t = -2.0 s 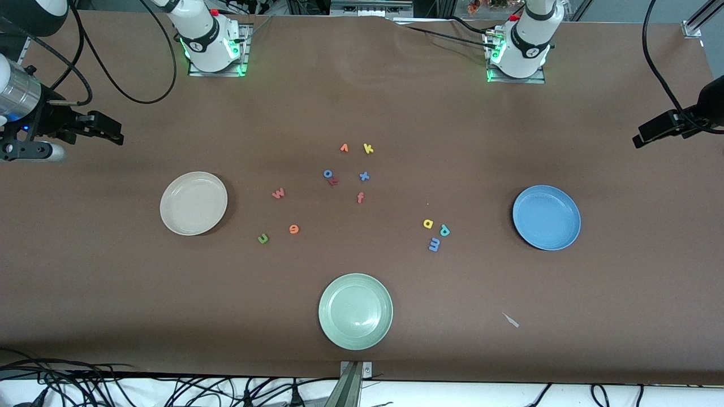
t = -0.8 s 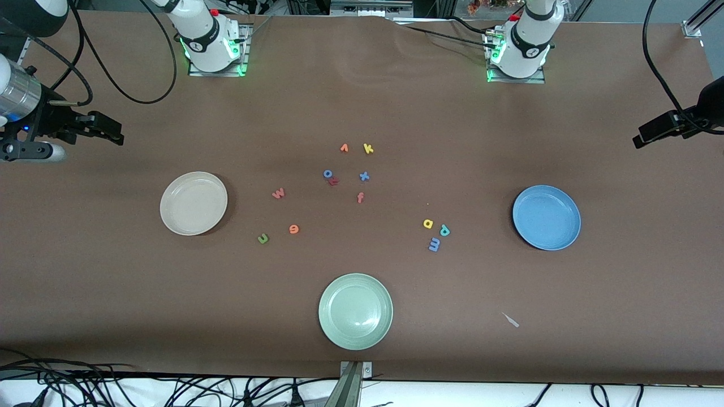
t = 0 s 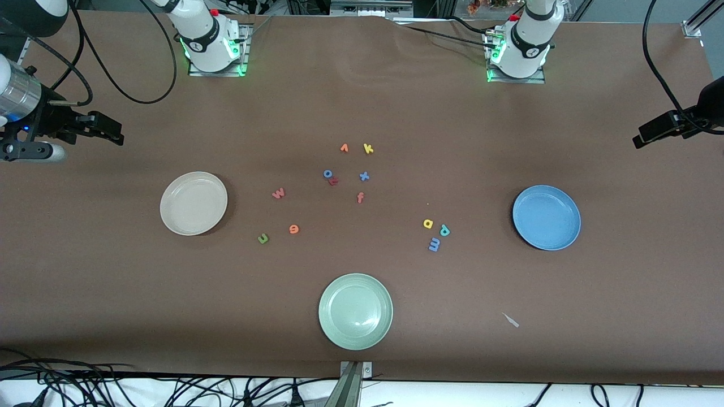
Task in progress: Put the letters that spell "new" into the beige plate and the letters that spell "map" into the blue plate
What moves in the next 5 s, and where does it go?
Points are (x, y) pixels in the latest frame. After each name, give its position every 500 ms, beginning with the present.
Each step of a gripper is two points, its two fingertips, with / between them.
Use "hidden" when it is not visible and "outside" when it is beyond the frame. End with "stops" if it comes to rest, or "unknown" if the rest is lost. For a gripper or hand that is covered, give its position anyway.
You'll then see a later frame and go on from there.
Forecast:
robot's left gripper: (636, 143)/(679, 134) (636, 143)/(679, 134) (636, 143)/(679, 134) (636, 143)/(679, 134) (700, 146)/outside outside outside outside outside (705, 148)/outside (654, 152)/(699, 144)
robot's right gripper: (78, 141)/(121, 141) (78, 141)/(121, 142) (78, 141)/(121, 142) (78, 141)/(121, 142) (87, 145)/(128, 145) (113, 156)/(154, 154) (157, 181)/(195, 175) (195, 210)/(229, 203) (214, 230)/(246, 223) (227, 237)/(258, 228) (231, 245)/(260, 234)

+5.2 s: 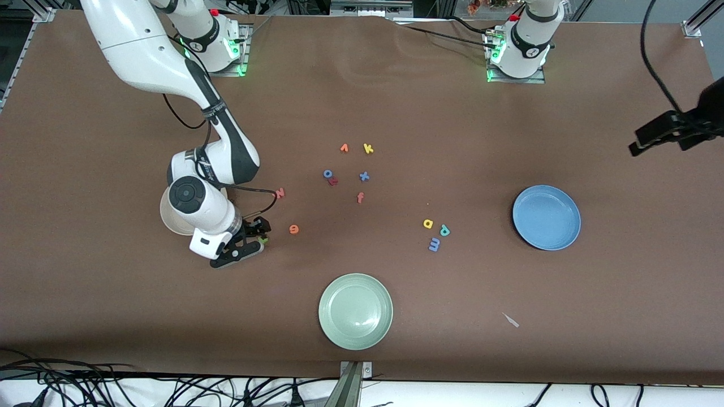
robot's left gripper: (631, 151)/(676, 146) (561, 153)/(607, 154) (543, 167)/(585, 167) (517, 160)/(556, 162) (478, 191)/(512, 196) (468, 198)/(500, 201) (446, 209)/(475, 211) (429, 218)/(458, 219) (438, 226)/(464, 226) (438, 226)/(455, 227) (440, 227)/(451, 228)
robot's right gripper: (234, 248)/(263, 236) (244, 249)/(272, 237) (248, 246)/(272, 235) (250, 246)/(270, 237) (255, 244)/(270, 238) (256, 243)/(268, 238) (256, 238)/(263, 235) (229, 230)/(237, 227) (198, 210)/(207, 207) (192, 205)/(212, 199) (207, 205)/(237, 202)

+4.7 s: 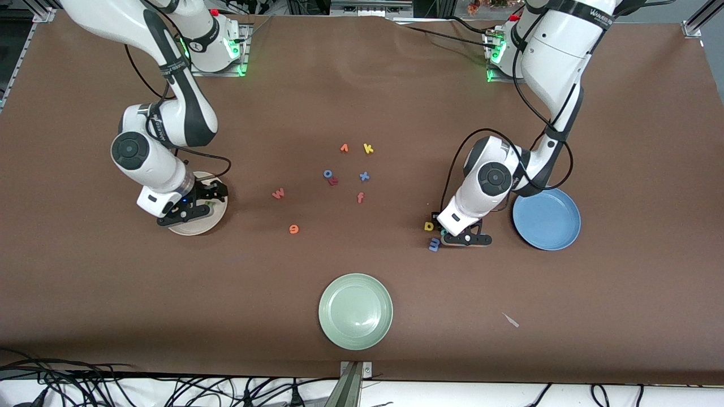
teal letter p: (445, 232) (446, 232) (457, 240) (500, 235) (533, 228) hidden (533, 228) (533, 228) (533, 228) hidden (533, 228)
yellow letter a: (429, 226) (429, 226) (429, 226) (429, 226) (429, 226) (429, 226) hidden hidden hidden (509, 239) (520, 227)
robot's left gripper: (439, 227)/(452, 228) (444, 229)/(450, 230) (456, 234)/(459, 234) (528, 227)/(531, 227) (524, 218)/(541, 221) (450, 209)/(475, 215) (418, 220)/(443, 223) (418, 222)/(439, 224) (425, 226)/(433, 227) (464, 239)/(474, 240) (526, 224)/(535, 226)
robot's right gripper: (192, 208)/(222, 200) (218, 202)/(248, 202) (238, 192)/(265, 203) (257, 188)/(278, 207) (268, 184)/(285, 207) (269, 182)/(283, 204) (270, 181)/(283, 202) (271, 185)/(283, 205) (274, 190)/(281, 202) (275, 193)/(280, 200) (278, 194)/(282, 201)

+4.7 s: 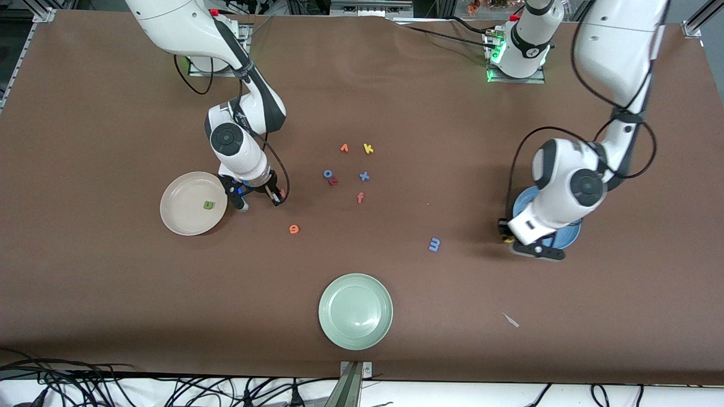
red letter w: (278, 193) (281, 196) hidden hidden hidden (200, 196) hidden hidden (201, 196) stops
yellow letter a: (509, 239) (527, 219) stops
blue letter m: (434, 244) (434, 244) (434, 244) (434, 244) hidden hidden hidden hidden (541, 214) stops
robot's left gripper: (505, 236)/(515, 238) (527, 216)/(538, 220) (492, 218)/(515, 226) (425, 230)/(447, 238) (426, 238)/(446, 244) (424, 237)/(439, 242) (437, 246)/(445, 249) (516, 244)/(524, 247) (550, 209)/(560, 212) (551, 196)/(581, 205) (579, 158)/(616, 168)
robot's right gripper: (276, 194)/(280, 200) (276, 194)/(281, 200) (241, 194)/(247, 200) (208, 193)/(215, 197) (191, 191)/(199, 195) (186, 190)/(210, 202) (214, 193)/(241, 206) (240, 203)/(269, 213) (266, 214)/(294, 221) (276, 220)/(304, 226) (281, 225)/(308, 230)

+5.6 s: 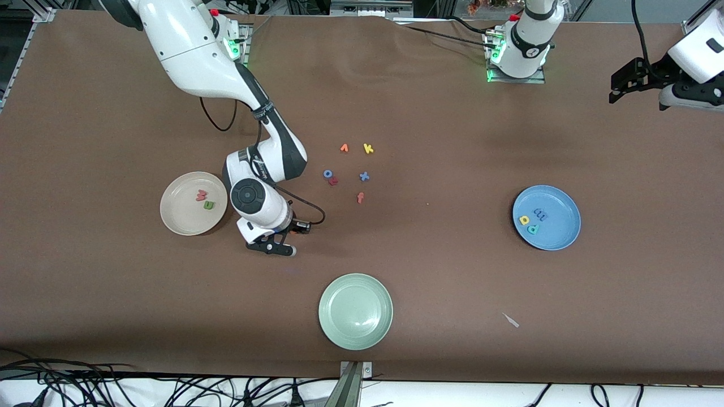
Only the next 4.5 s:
robot's left gripper: (612, 100)/(658, 107) (612, 115)/(659, 122) stops
robot's right gripper: (287, 228)/(303, 231) (288, 229)/(300, 231) (289, 230)/(299, 231) (290, 230)/(298, 232) (273, 227)/(282, 229) (226, 210)/(235, 211) (198, 192)/(207, 194) (185, 191)/(210, 196) (173, 185)/(207, 191) (170, 180)/(206, 184)

